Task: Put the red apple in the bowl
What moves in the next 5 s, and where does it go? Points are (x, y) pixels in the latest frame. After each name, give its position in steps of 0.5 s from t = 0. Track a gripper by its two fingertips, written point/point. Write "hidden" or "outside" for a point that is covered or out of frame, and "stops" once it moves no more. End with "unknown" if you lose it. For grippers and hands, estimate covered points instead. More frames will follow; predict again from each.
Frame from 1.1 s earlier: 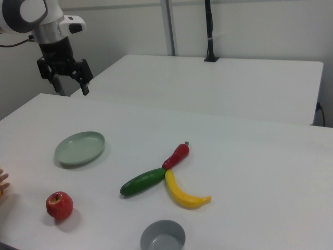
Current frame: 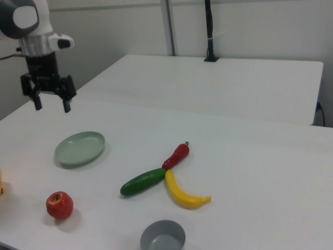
red apple: (60, 205) (60, 205) (60, 205) (60, 205) (60, 205) (60, 205) (61, 204) (62, 203) (67, 192) (74, 172) (102, 182)
gripper: (68, 112)/(41, 110) (55, 138)/(28, 137) (46, 174)/(18, 172) (53, 196)/(27, 193) (63, 198)/(38, 196) (71, 202)/(46, 202) (71, 206)/(49, 207) (72, 207)/(52, 207) (71, 194)/(51, 194) (78, 173)/(58, 172) (117, 176)/(94, 172)

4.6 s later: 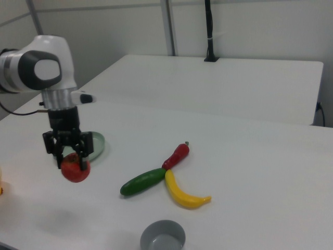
red apple: (75, 167) (110, 187) (145, 206) (159, 222) (159, 234) (159, 237) stops
gripper: (83, 170)/(63, 169) (130, 182)/(107, 178) (169, 213)/(144, 208) (173, 232)/(148, 227) (172, 245)/(147, 240) (175, 246)/(146, 240) (178, 244)/(146, 237) (165, 180)/(134, 175) (115, 106)/(86, 102) (87, 92)/(62, 87) (99, 94)/(75, 90)

